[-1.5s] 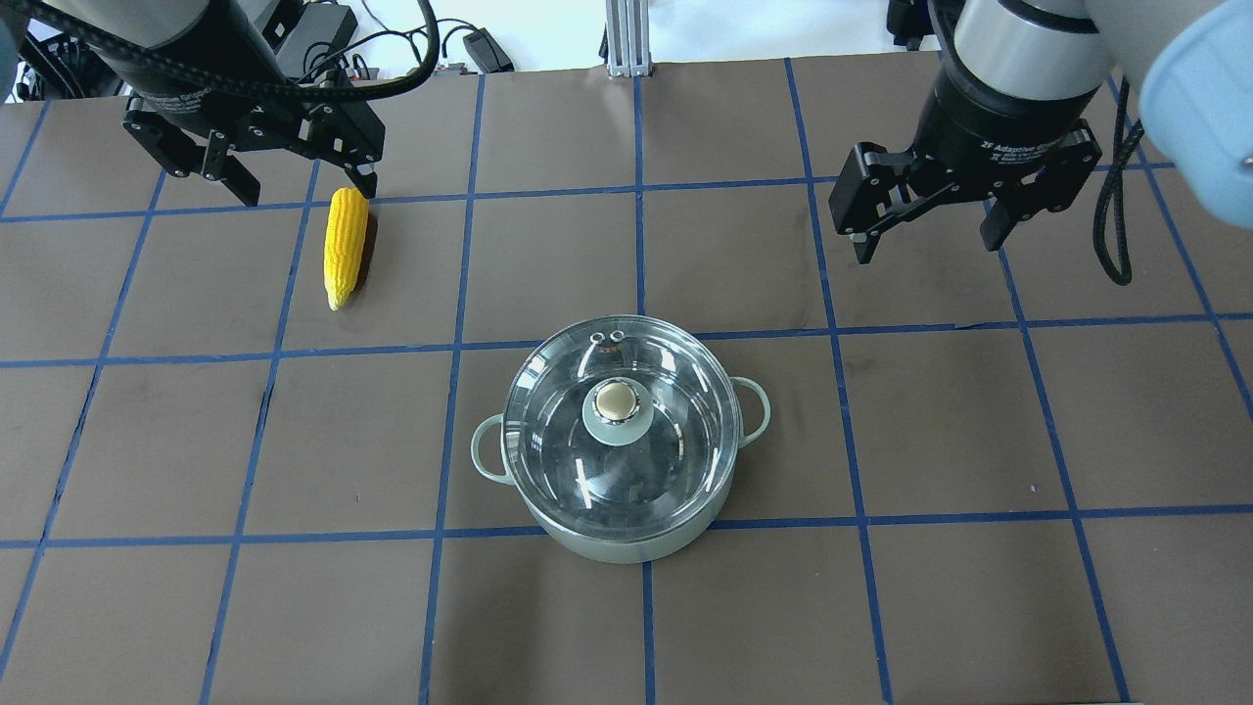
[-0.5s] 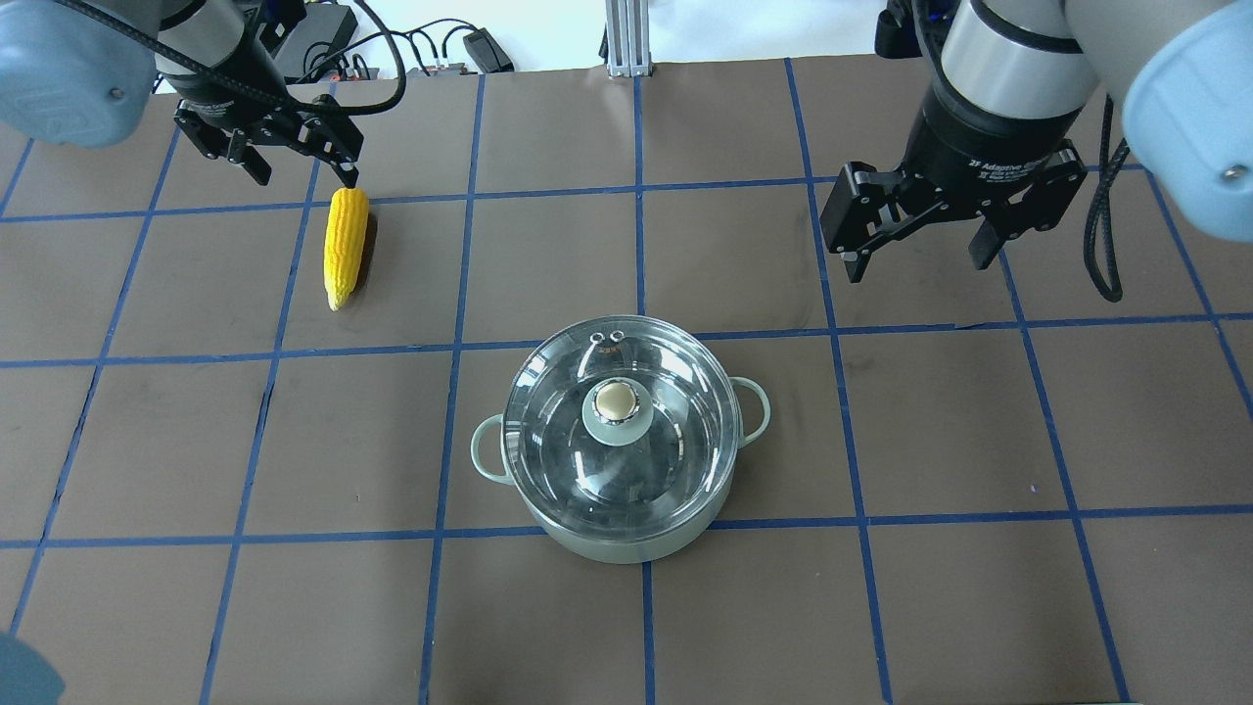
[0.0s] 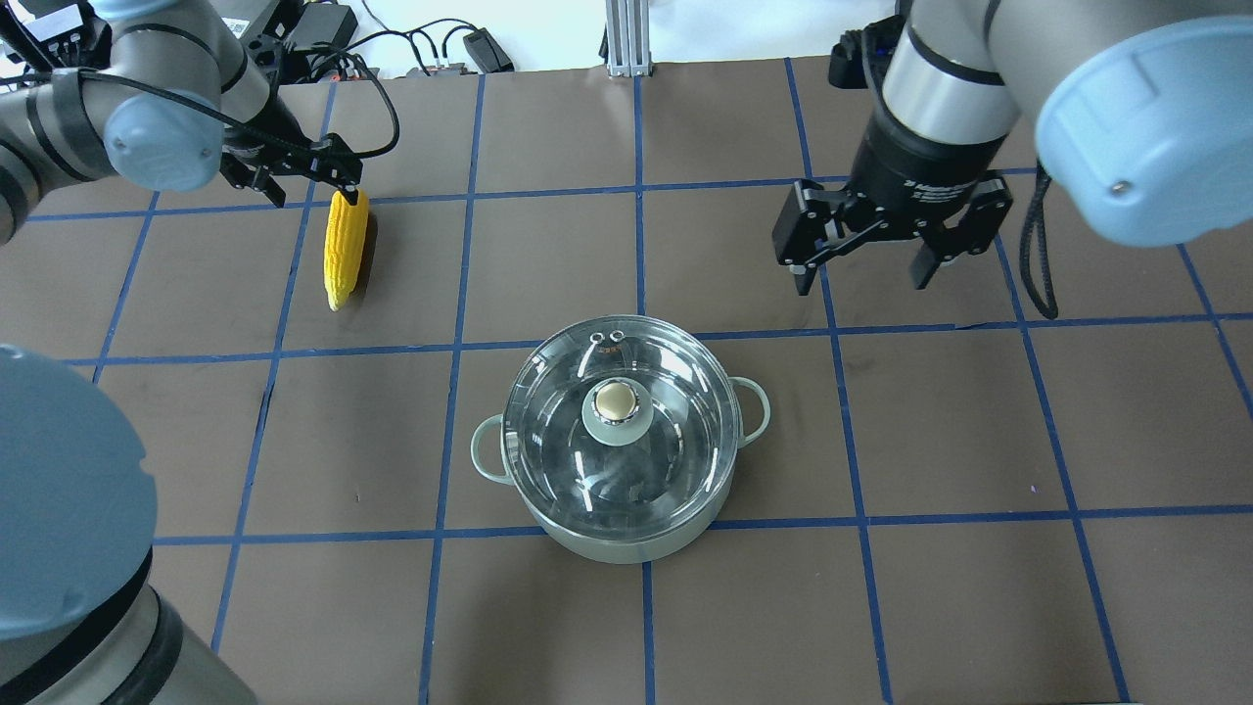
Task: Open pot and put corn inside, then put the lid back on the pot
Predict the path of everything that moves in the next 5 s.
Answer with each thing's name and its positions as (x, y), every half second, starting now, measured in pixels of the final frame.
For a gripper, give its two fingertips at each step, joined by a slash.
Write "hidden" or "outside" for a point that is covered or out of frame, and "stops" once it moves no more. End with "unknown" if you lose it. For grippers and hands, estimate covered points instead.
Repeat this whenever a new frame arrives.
yellow corn cob: (347, 247) (349, 247) (351, 247) (347, 241) (338, 231) (364, 223) (443, 217) (508, 250) (556, 331) (604, 410) (619, 425)
glass pot lid with knob: (621, 425) (621, 425) (621, 425) (621, 424) (621, 422) (671, 400) (799, 345) (884, 312) (916, 306) (948, 300) (950, 300)
robot's left gripper: (287, 198)/(354, 196) (320, 230)/(381, 223) (331, 244)/(389, 236) (349, 246)/(378, 243) (342, 229)/(363, 227) (330, 221)/(353, 219) (373, 192)/(399, 189) (542, 230)/(570, 225) (576, 328)/(604, 324) (585, 389)/(613, 383) (606, 410)/(634, 404)
robot's right gripper: (804, 292)/(913, 288) (586, 363)/(678, 363) (562, 407)/(649, 406) (574, 406)/(652, 406) (593, 410)/(640, 410) (601, 389)/(650, 391) (747, 316)/(805, 320) (882, 278)/(944, 282) (922, 275)/(984, 270) stops

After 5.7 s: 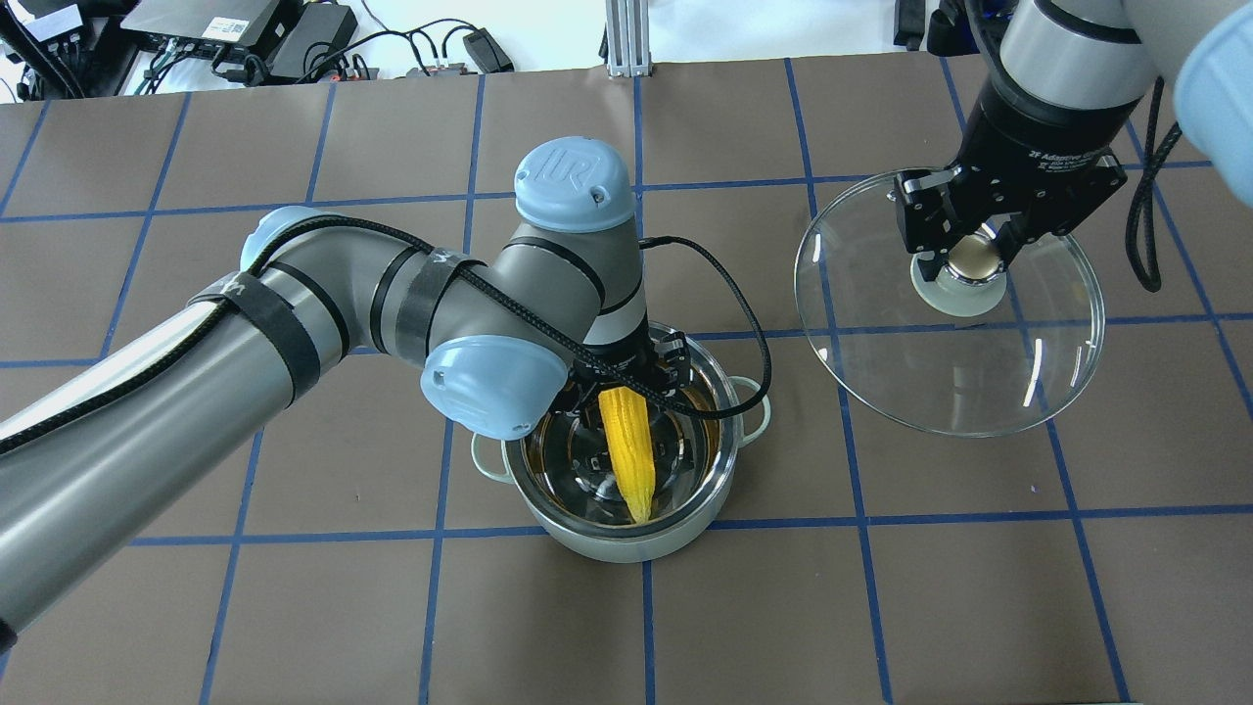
glass pot lid with knob: (950, 302) (953, 305) (924, 307) (744, 341) (626, 388) (609, 406) (609, 408) (613, 412) (617, 419) stops
robot's left gripper: (594, 421)/(650, 409) (562, 399)/(648, 383) (341, 205)/(442, 184) (170, 115)/(287, 97) (173, 107)/(289, 87) (174, 107)/(289, 87) (178, 113)/(293, 94) stops
robot's right gripper: (929, 278)/(991, 272) (932, 281)/(994, 274) (914, 282)/(977, 278) (712, 317)/(767, 317) (599, 365)/(647, 368) (580, 387)/(627, 391) (582, 392)/(629, 396) (585, 394)/(632, 396) stops

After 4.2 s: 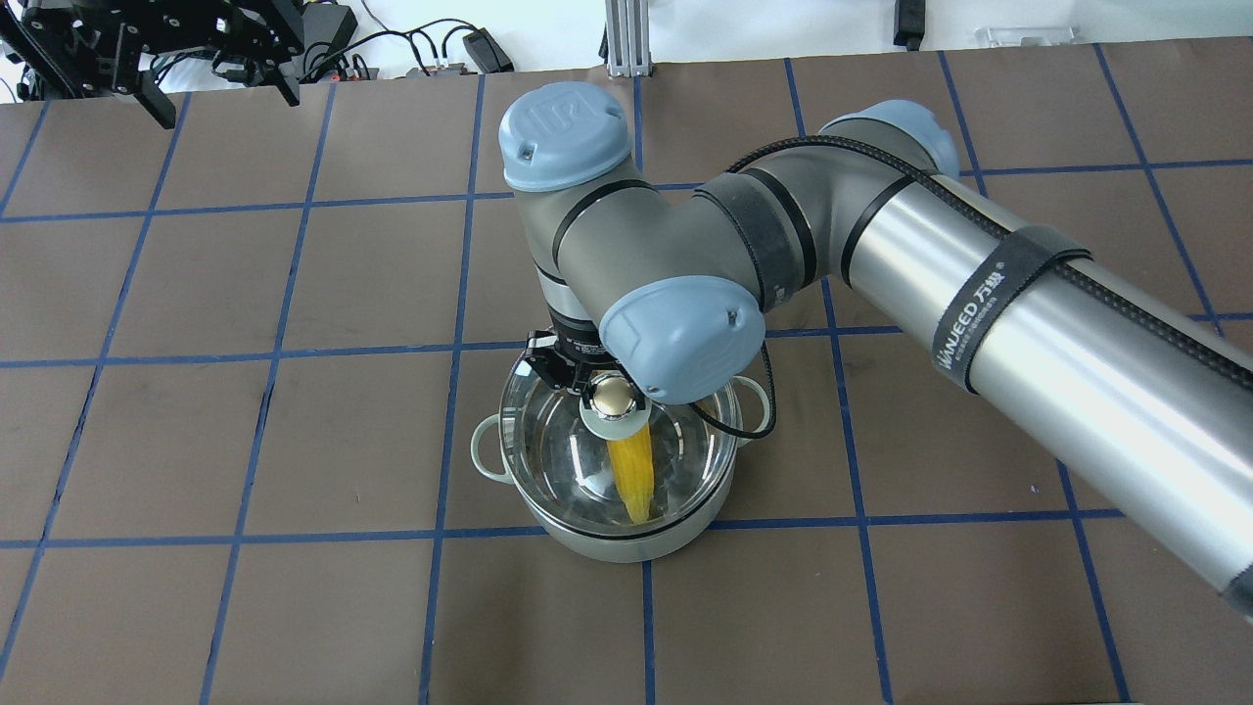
robot's right gripper: (592, 405)/(638, 407) (589, 403)/(636, 405) (592, 402)/(639, 405) (594, 405)/(640, 408) (588, 411)/(635, 414) (589, 412)/(636, 415) (590, 412)/(637, 415) (592, 375)/(682, 373) (759, 252)/(866, 250) (847, 230)/(962, 231) (852, 237)/(968, 238)

